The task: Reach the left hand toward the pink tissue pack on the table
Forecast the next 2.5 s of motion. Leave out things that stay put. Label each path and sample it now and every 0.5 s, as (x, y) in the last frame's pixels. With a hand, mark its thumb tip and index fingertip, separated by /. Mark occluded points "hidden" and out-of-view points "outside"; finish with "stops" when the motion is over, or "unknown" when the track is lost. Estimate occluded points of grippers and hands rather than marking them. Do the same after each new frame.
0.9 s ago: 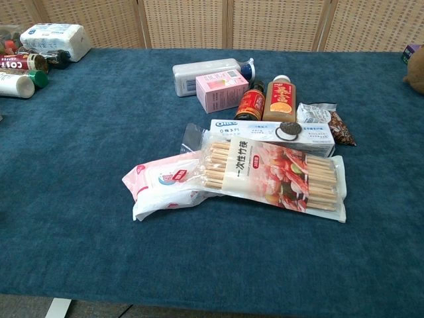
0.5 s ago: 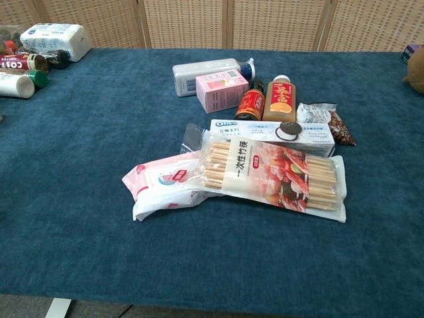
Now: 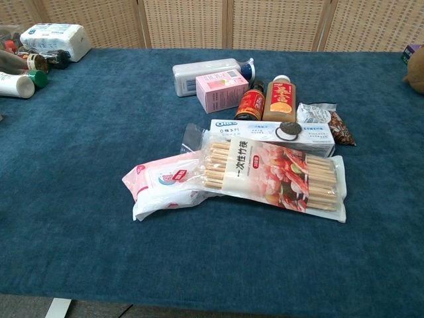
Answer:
pink and white tissue pack: (182, 181) (182, 181) (182, 181) (185, 179) (173, 157) (120, 97)
five-fingered robot hand: (0, 146)/(26, 65) (87, 201)/(112, 114) (128, 208)/(141, 127) (161, 206)/(164, 138) (144, 167)/(150, 134) (87, 100)/(95, 70)

